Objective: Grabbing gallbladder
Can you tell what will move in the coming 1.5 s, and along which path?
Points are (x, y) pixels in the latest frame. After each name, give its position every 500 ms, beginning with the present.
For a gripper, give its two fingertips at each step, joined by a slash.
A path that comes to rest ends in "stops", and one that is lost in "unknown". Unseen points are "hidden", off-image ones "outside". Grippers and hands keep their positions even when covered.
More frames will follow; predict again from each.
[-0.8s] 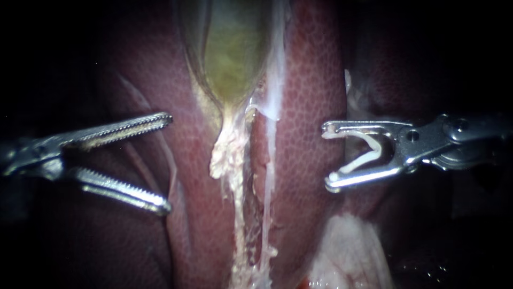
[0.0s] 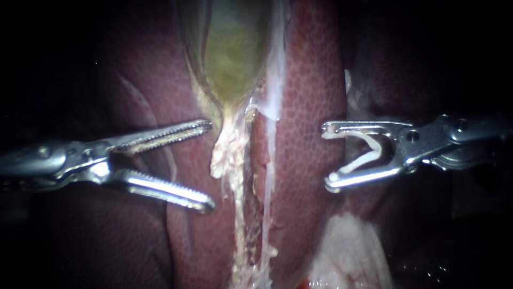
left gripper: (209, 126)/(213, 206) (224, 141)/(226, 179) (228, 151)/(229, 156) (200, 144)/(200, 149)

